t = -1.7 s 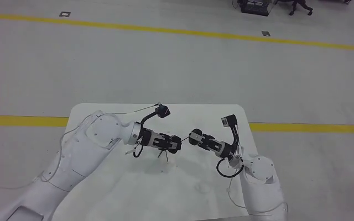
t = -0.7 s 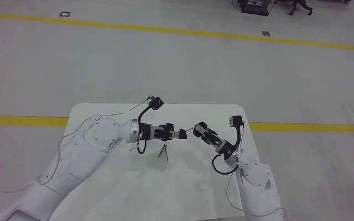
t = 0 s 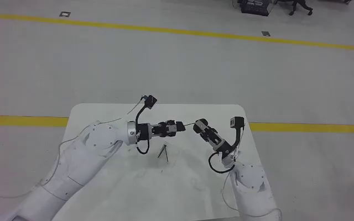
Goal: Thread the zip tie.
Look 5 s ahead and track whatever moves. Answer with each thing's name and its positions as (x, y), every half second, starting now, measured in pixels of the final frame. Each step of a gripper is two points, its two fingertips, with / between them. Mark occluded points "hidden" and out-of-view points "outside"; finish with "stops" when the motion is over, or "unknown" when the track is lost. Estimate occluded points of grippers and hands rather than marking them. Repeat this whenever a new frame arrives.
black zip tie: (188, 125) (184, 125) (182, 124) (184, 121) (183, 121) (180, 124) (179, 125) (178, 125) (176, 126) stops
left gripper: (185, 127)/(174, 124) (186, 126)/(177, 123) (186, 124)/(178, 122) (182, 121)/(173, 121) (184, 121)/(174, 121) (185, 123)/(178, 122) (186, 124)/(179, 123) stops
right gripper: (196, 122)/(196, 124) (193, 122)/(193, 124) (191, 121)/(191, 124) (194, 118)/(194, 121) (193, 117)/(193, 120) (189, 121)/(189, 123) (188, 123)/(188, 125) stops

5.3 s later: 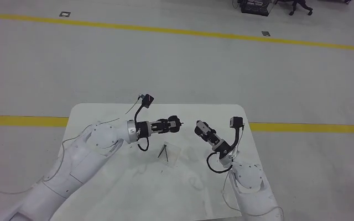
black zip tie: (174, 124) (168, 121) (161, 118) (153, 114) (147, 110) stops
left gripper: (180, 124)/(179, 123) (174, 120)/(173, 120) (168, 117)/(167, 116) (160, 112)/(159, 112) (154, 109)/(152, 108) stops
right gripper: (197, 122)/(196, 129) (192, 130)/(195, 138) (187, 139)/(193, 147) (178, 142)/(187, 153) (168, 139)/(178, 154) (160, 138)/(171, 155) (155, 139)/(165, 157) (154, 139)/(165, 158) (153, 140)/(164, 159) (150, 141)/(159, 157) (152, 144)/(158, 156)

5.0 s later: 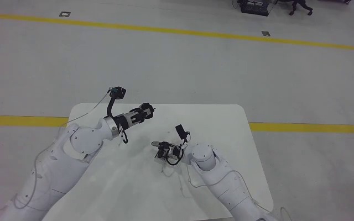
right gripper: (152, 144)/(158, 156) (155, 147)/(157, 155) (157, 148)/(158, 153) (158, 147)/(160, 154) (155, 145)/(164, 159) (155, 146)/(161, 157) (154, 147)/(158, 156) (156, 149)/(157, 154) stops

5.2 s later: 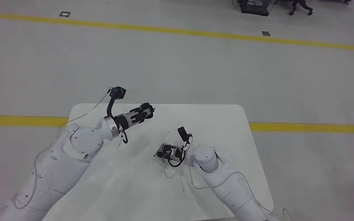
black zip tie: (147, 111) (147, 111) (147, 111) (147, 111) (146, 112) (146, 115) (147, 116) (147, 118) (147, 119) (147, 122) (148, 124)
black zip tie: (159, 150) (162, 145) (168, 135) (168, 134) (178, 126) (185, 122) (185, 121) (185, 119) (185, 119) (184, 121) (180, 121)
left gripper: (153, 109)/(152, 109) (153, 109)/(152, 109) (153, 109)/(152, 109) (153, 109)/(152, 109) (153, 111)/(152, 110) (153, 113)/(152, 113) (153, 114)/(152, 114) (154, 117)/(153, 116) (153, 118)/(152, 117) (154, 121)/(153, 120) (155, 123)/(154, 123)
right gripper: (158, 151)/(158, 154) (161, 146)/(161, 149) (167, 136)/(167, 139) (166, 136)/(166, 138) (176, 128)/(176, 130) (183, 123)/(183, 125) (183, 123)/(183, 125) (183, 120)/(184, 122) (182, 121)/(183, 122) (181, 123)/(183, 123) (178, 123)/(179, 123)

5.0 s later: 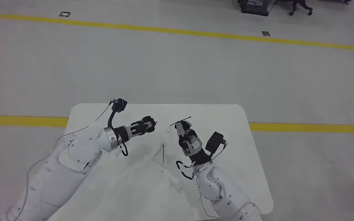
black zip tie: (180, 121) (175, 123) (175, 121) (173, 120) (172, 119) (168, 120) (168, 120) (167, 119) stops
right gripper: (178, 123)/(179, 123) (173, 124)/(174, 124) (172, 122)/(174, 122) (171, 122)/(173, 122) (170, 120)/(172, 120) (166, 121)/(168, 121) (166, 121)/(167, 121) stops

